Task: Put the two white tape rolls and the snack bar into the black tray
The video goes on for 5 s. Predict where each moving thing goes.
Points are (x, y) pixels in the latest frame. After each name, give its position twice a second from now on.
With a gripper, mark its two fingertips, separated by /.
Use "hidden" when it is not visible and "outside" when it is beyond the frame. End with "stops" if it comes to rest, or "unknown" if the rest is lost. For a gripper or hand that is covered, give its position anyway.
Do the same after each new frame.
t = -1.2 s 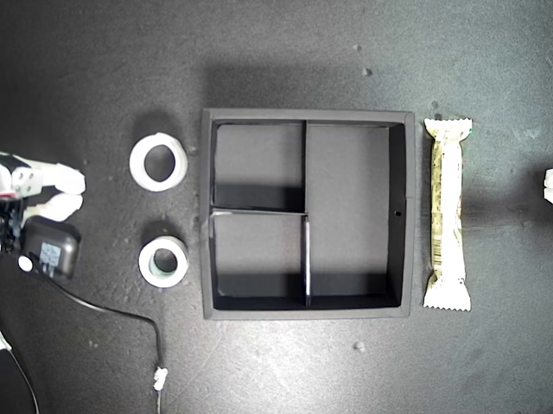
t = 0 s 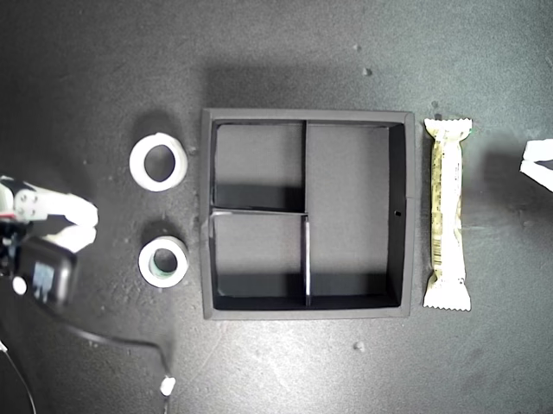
large white tape roll: (158, 162) (158, 162) (158, 162) (158, 162) (157, 156) (154, 147) (151, 137) (150, 134) (137, 136) (156, 140) hidden
yellow-green wrapped snack bar: (448, 215) (448, 215) (448, 215) (448, 215) (448, 215) (449, 214) (451, 214) (451, 214) (459, 218) (451, 252) (403, 269)
robot's left gripper: (87, 229)/(88, 229) (135, 258)/(138, 250) (133, 216)/(142, 188) (139, 206)/(153, 181) (139, 175)/(146, 159) (146, 162)/(148, 156) (154, 177)/(159, 168) (135, 177)/(145, 155) (133, 162)/(136, 152) (123, 161)/(124, 157) (226, 182)/(228, 179)
robot's right gripper: (519, 166)/(519, 165) (515, 148)/(515, 147) (546, 156)/(546, 155) (506, 233)/(501, 219) (490, 251)/(467, 230) (468, 230)/(440, 214) (456, 216)/(437, 204) (455, 221)/(436, 210) (456, 224)/(442, 216) (469, 253)/(462, 252) (368, 276)/(361, 275)

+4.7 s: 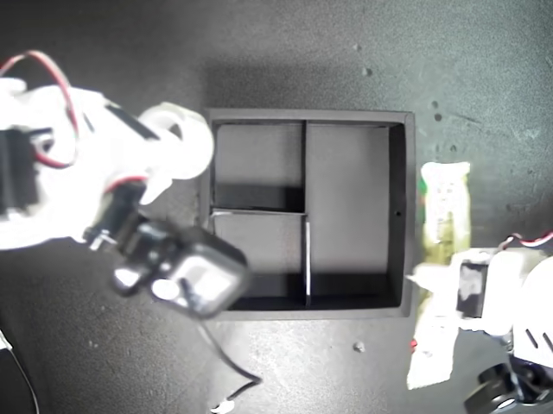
large white tape roll: (175, 141) hidden (276, 182) stops
small white tape roll: hidden (163, 261) hidden (163, 261) (163, 261) (156, 260) (178, 272) (214, 287) (227, 284) (240, 280) (245, 279)
yellow-green wrapped snack bar: (442, 273) (377, 267) (355, 229) stops
robot's left gripper: (162, 171)/(164, 167) (238, 180)/(240, 177) (221, 212)/(239, 187) (149, 277)/(165, 251) (152, 293)/(164, 270) (151, 295)/(161, 274) (142, 272)/(143, 268) (223, 303)/(226, 300) (264, 297)/(271, 289) (220, 285)/(238, 259) (107, 271)/(118, 246)
robot's right gripper: (438, 277)/(431, 277) (368, 271)/(361, 270) (409, 261)/(373, 255) (540, 195)/(521, 168) outside outside (551, 227)/(551, 226) (537, 232)/(537, 231) (524, 233)/(524, 232) (524, 235)/(524, 234) (519, 230)/(519, 229)

